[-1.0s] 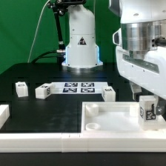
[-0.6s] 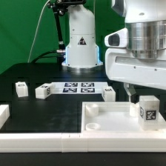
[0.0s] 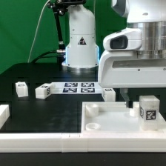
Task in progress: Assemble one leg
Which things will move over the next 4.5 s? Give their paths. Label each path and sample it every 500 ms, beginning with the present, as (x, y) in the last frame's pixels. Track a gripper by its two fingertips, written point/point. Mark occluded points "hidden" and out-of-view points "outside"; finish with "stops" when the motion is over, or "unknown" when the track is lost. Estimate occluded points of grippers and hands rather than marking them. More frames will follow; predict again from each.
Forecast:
white table leg with tags: (149, 113) (150, 113) (148, 113) (147, 113) (148, 113) (149, 113) (149, 113) (149, 113) (147, 113) (137, 112)
white square tabletop: (123, 120) (123, 120) (123, 120) (123, 120) (123, 120) (123, 120) (123, 120) (123, 120) (121, 119) (112, 117)
gripper: (134, 108)/outside (140, 108)/(160, 107) (141, 107)/(156, 108) (144, 106)/(153, 110) (146, 105)/(152, 110) (140, 103)/(164, 112) (133, 108)/(165, 112) (134, 109)/(162, 110) (139, 109)/(154, 110) (130, 108)/(143, 110)

